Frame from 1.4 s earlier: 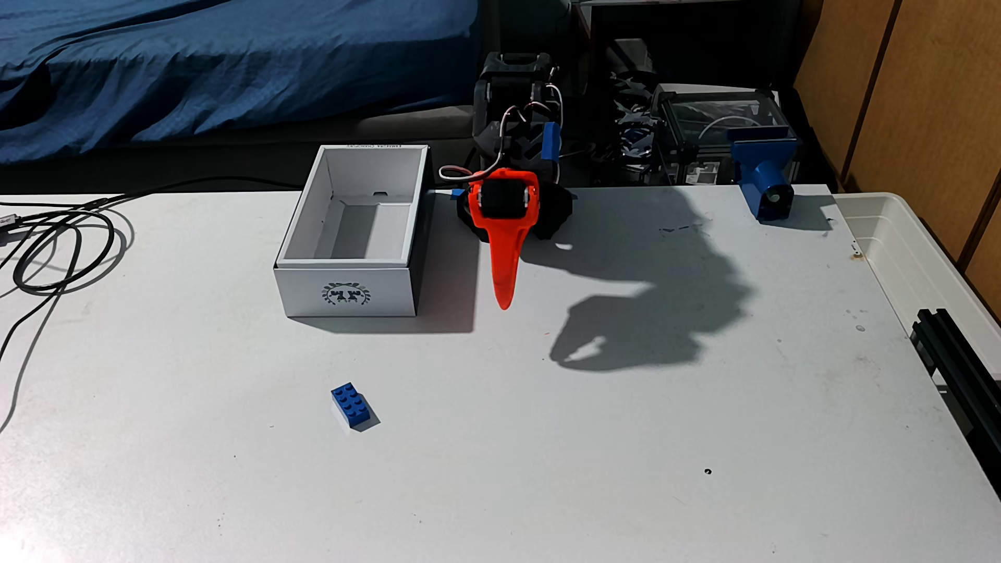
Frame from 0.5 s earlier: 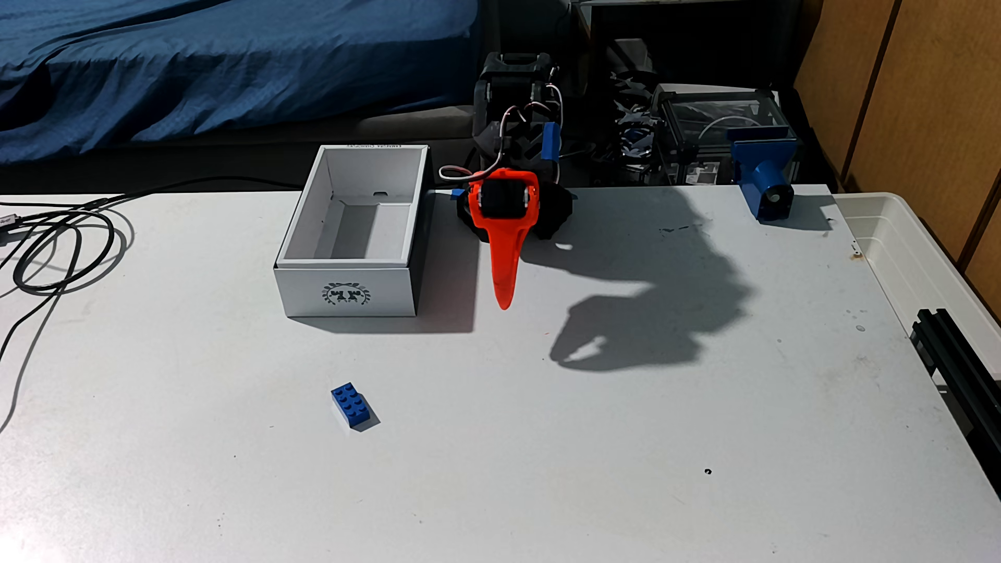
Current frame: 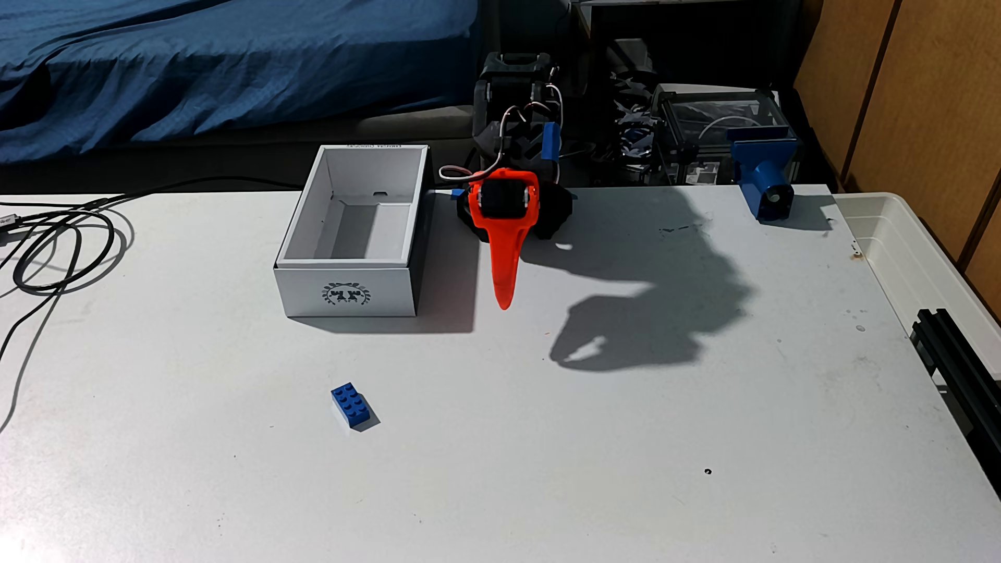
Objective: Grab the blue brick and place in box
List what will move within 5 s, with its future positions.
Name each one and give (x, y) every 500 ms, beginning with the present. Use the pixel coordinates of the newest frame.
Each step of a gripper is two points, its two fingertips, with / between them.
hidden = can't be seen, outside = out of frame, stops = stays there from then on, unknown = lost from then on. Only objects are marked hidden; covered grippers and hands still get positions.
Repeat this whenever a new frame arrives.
gripper: (503, 311)/(503, 311) (503, 311)/(503, 311) (503, 311)/(503, 311) (503, 311)/(503, 311) (503, 311)/(503, 311) (503, 311)/(503, 311) (503, 311)/(503, 311) (503, 311)/(503, 311) (503, 311)/(503, 311) (419, 259)/(419, 259) (366, 211)/(366, 211)

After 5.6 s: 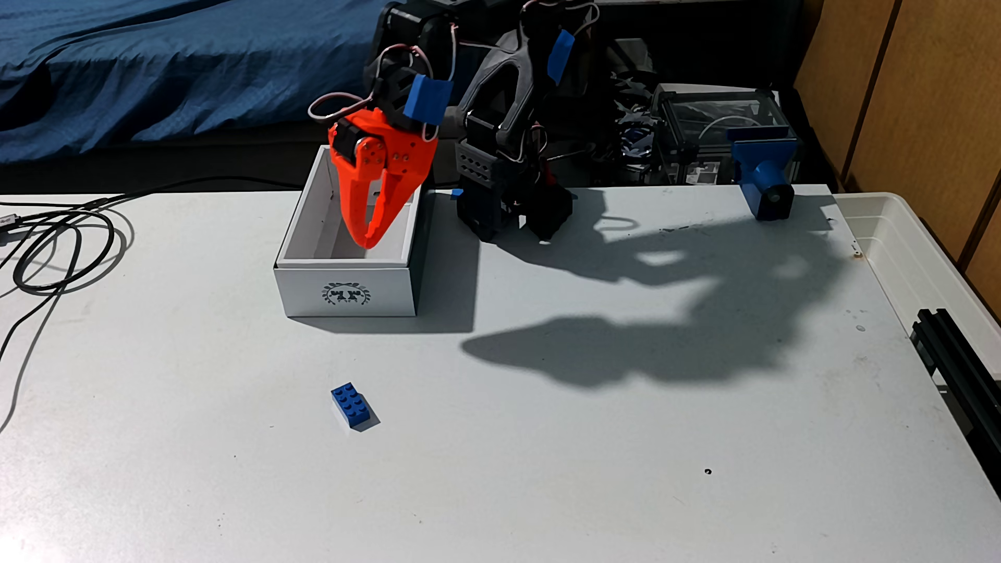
gripper: (361, 252)/(361, 252) (345, 281)/(345, 281) (347, 320)/(347, 320) (352, 347)/(352, 347) (358, 363)/(358, 363) (363, 366)/(363, 366) (338, 355)/(338, 355) (336, 373)/(336, 373) (335, 375)/(335, 375) (353, 383)/(353, 383) (352, 384)/(342, 386)

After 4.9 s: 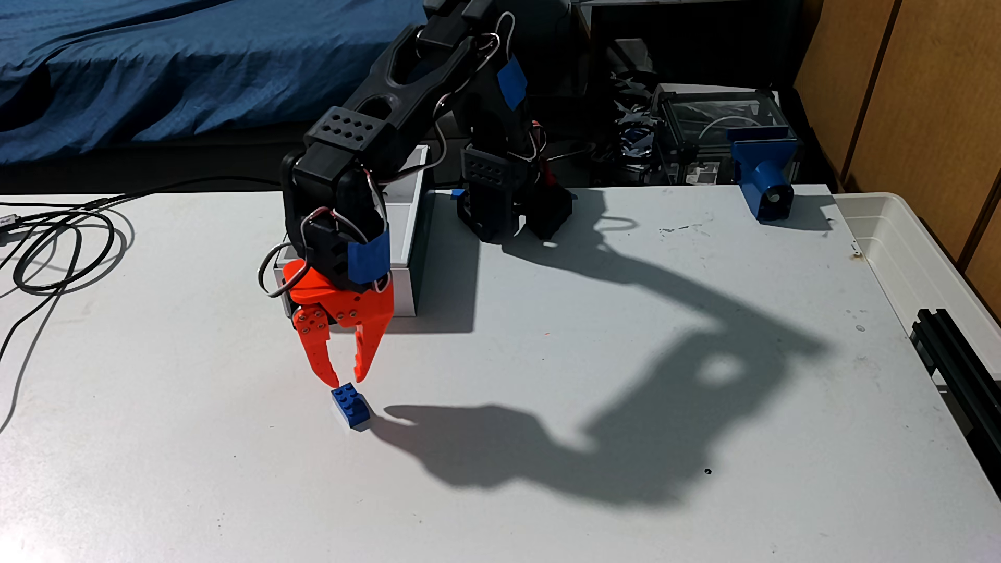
blue brick: (350, 405) (350, 405) (350, 405) (350, 405) (350, 405) (350, 405) (351, 405) (352, 405) (341, 385) (315, 336) (275, 281)
gripper: (353, 385)/(344, 387) (348, 384)/(319, 391) (352, 386)/(306, 402) (376, 389)/(333, 408) (375, 396)/(333, 416) (375, 396)/(338, 413) (371, 399)/(343, 411) (371, 399)/(343, 411) (366, 397)/(354, 402) (353, 368)/(344, 372) (283, 276)/(273, 279)

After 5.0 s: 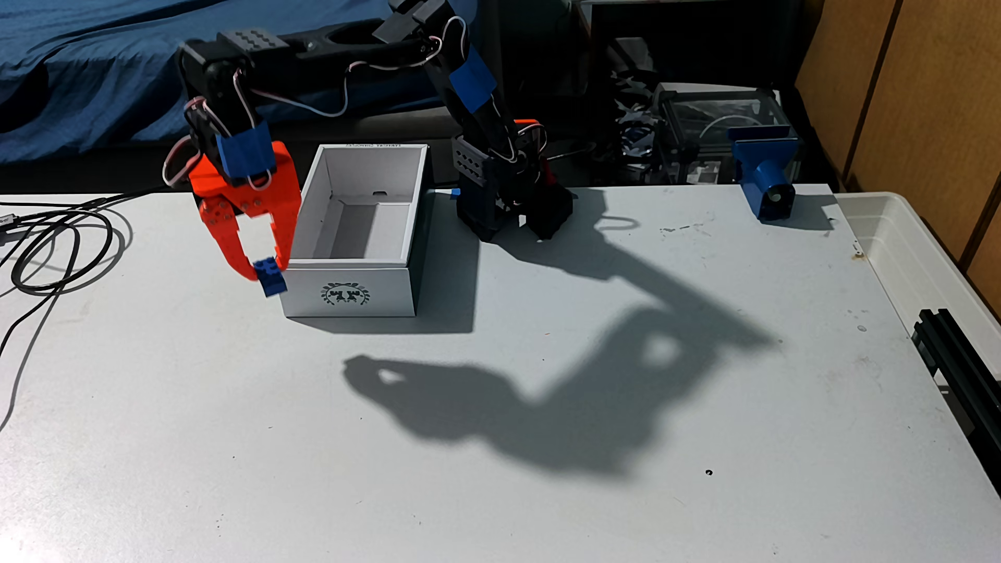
blue brick: (271, 277) (298, 217) (330, 210) (347, 223) (348, 245) (349, 261) stops
gripper: (281, 273)/(271, 276) (310, 213)/(301, 216) (333, 212)/(325, 214) (349, 221)/(336, 225) (338, 213)/(324, 217) (311, 226)/(293, 225) (301, 266)/(284, 259) (411, 241)/(398, 230) (497, 306)/(490, 301) (513, 321)/(513, 318) (513, 321)/(513, 320)

